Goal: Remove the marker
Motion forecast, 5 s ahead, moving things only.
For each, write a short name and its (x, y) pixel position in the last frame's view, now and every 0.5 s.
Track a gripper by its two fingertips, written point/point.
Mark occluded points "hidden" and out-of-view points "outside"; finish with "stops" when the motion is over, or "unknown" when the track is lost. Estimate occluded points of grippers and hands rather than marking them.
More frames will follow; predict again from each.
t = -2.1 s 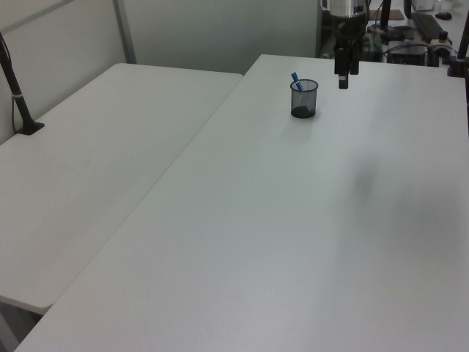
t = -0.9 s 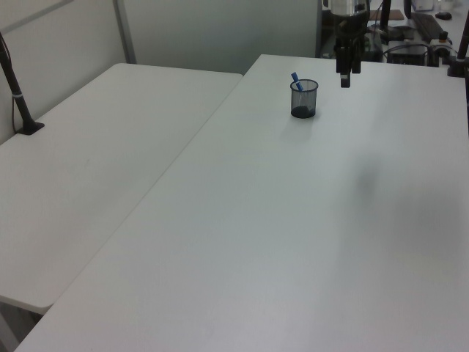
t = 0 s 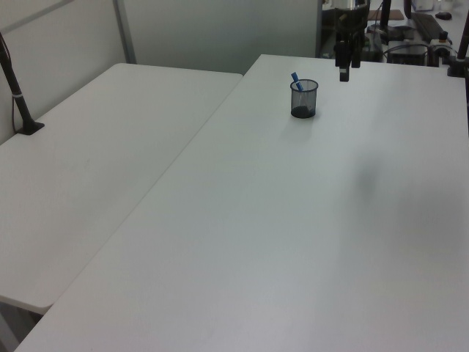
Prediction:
gripper: (356, 68)/(345, 81) (355, 53)/(343, 64) (339, 39)/(325, 50) (321, 38)/(304, 47) (311, 42)/(293, 49) (308, 61)/(293, 70) (309, 71)/(297, 79) (308, 70)/(296, 78) (305, 68)/(295, 74) (305, 68)/(294, 75) (302, 71)/(291, 78)

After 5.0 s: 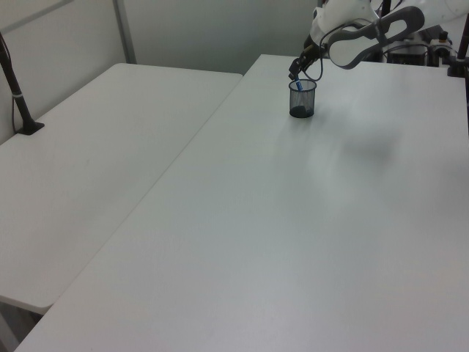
gripper: (302, 70)/(291, 78) (300, 77)/(292, 82) (298, 77)/(293, 80) (296, 69)/(292, 72) (296, 53)/(291, 56) (301, 63)/(289, 71) (300, 69)/(288, 77) (298, 71)/(287, 79) (295, 76)/(285, 83) (293, 73)/(285, 78) (291, 74)/(286, 77)

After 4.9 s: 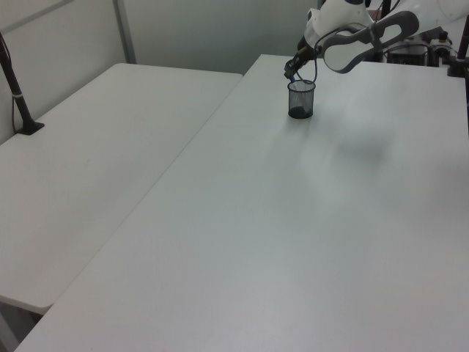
blue and white marker: (299, 94) (299, 93) (297, 85) (294, 63) (290, 50) (288, 90) (303, 128) (318, 165) (319, 168) (321, 167) (322, 164)
gripper: (291, 73)/(286, 76) (290, 74)/(287, 76) (288, 66)/(285, 69) (286, 41)/(283, 43) (284, 21)/(280, 22) (276, 65)/(272, 67) (284, 111)/(281, 113) (294, 157)/(292, 161) (299, 154)/(292, 166) (317, 126)/(305, 143) (338, 75)/(325, 90)

